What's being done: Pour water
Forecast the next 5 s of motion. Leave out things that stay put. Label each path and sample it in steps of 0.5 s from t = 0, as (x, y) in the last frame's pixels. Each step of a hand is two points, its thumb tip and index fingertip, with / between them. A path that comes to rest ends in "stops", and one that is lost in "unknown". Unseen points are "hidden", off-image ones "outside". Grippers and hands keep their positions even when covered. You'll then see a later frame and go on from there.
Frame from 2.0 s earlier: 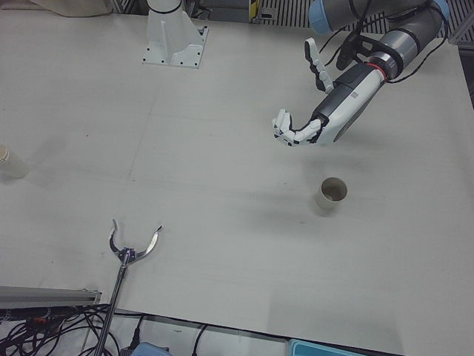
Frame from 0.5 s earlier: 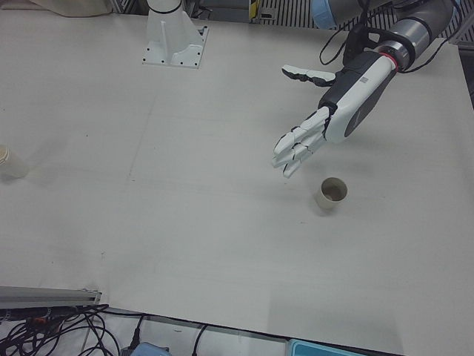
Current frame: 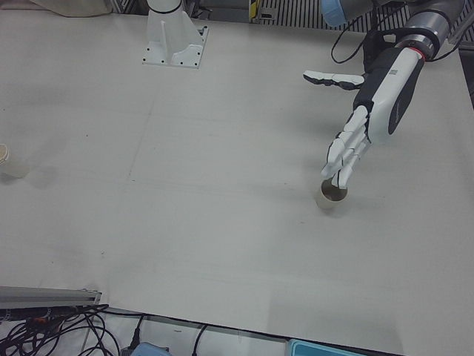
right robot hand: (305, 74)/(324, 174) (329, 85)/(354, 173) (352, 95)/(385, 171) (372, 107)/(411, 171) (345, 132)/(372, 193) (332, 148)/(354, 207) (328, 158)/(351, 217) (324, 168)/(348, 228) (322, 169)/(347, 228) (320, 170)/(345, 229) (317, 175)/(340, 235)

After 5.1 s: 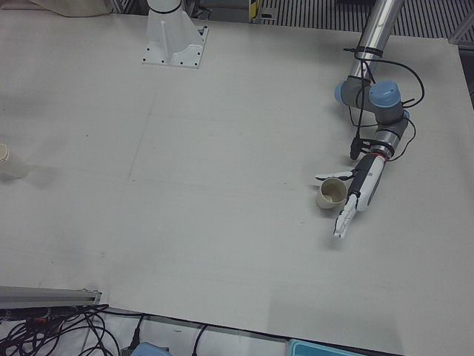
beige paper cup: (331, 193) (330, 193) (329, 192) (329, 192) (331, 193) (334, 193) (340, 188) (346, 183) (352, 178) (358, 174) (359, 173)
right robot hand: (316, 177)/(338, 236) (315, 176)/(334, 231) (314, 176)/(329, 227) (314, 177)/(326, 224) (317, 180)/(327, 225) (321, 183)/(330, 225) (326, 177)/(339, 221) (332, 172)/(347, 217) (338, 168)/(353, 213) (344, 164)/(360, 208) (345, 163)/(360, 207)

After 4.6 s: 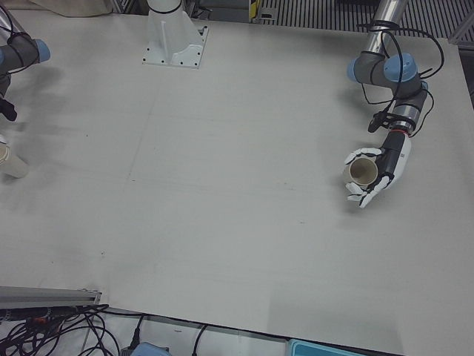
white paper cup: (9, 162) (9, 162) (9, 162) (9, 162) (9, 162) (9, 162) (10, 161) (10, 159) (10, 157) (6, 156) (1, 155)
left robot hand: (7, 142)/(0, 189) (10, 142)/(0, 189) (14, 142)/(0, 190) (17, 142)/(0, 190) (18, 144)/(0, 190) (22, 146)/(0, 189) (23, 148)/(2, 186) (24, 149)/(5, 183) (24, 148)/(3, 182) (17, 146)/(2, 179) (11, 144)/(0, 176)

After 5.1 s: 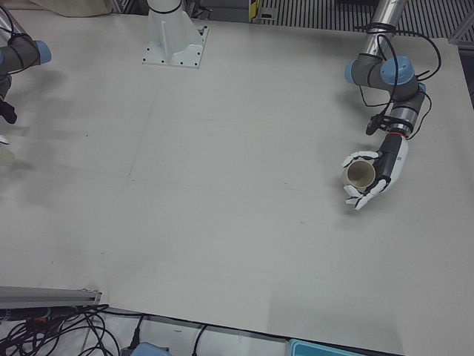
beige paper cup: (358, 175) (303, 175) (245, 170) (182, 154) (137, 141) (127, 134) (118, 127) (111, 121) (105, 115) (123, 118) (234, 155)
white paper cup: (0, 154) hidden hidden hidden hidden hidden (9, 88) (11, 89) (13, 90) (16, 90) hidden
right robot hand: (343, 165)/(356, 208) (291, 163)/(289, 206) (237, 156)/(221, 198) (178, 140)/(151, 178) (136, 127)/(100, 162) (129, 120)/(89, 154) (121, 113)/(79, 146) (114, 107)/(70, 138) (108, 101)/(64, 131) (124, 104)/(84, 136) (225, 142)/(210, 188)
left robot hand: (9, 143)/(0, 176) outside outside outside outside outside (36, 100)/(0, 108) (38, 101)/(1, 106) (41, 103)/(2, 104) (43, 104)/(4, 102) outside

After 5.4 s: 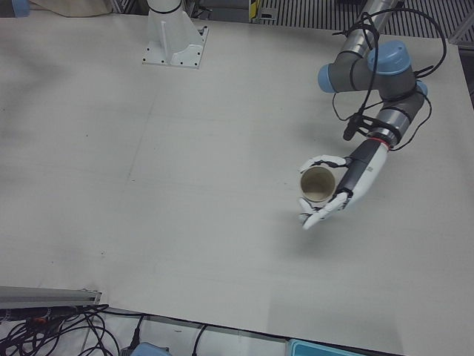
beige paper cup: (317, 184) (366, 172) (403, 163) (410, 165) (410, 166) (399, 167) (407, 166) (415, 165) (420, 161) (420, 155) (421, 149)
right robot hand: (301, 171)/(304, 228) (347, 161)/(366, 211) (383, 155)/(412, 199) (390, 157)/(420, 199) (391, 158)/(420, 199) (381, 159)/(410, 200) (390, 158)/(425, 200) (399, 157)/(440, 200) (404, 153)/(449, 195) (404, 146)/(448, 185) (404, 140)/(448, 175)

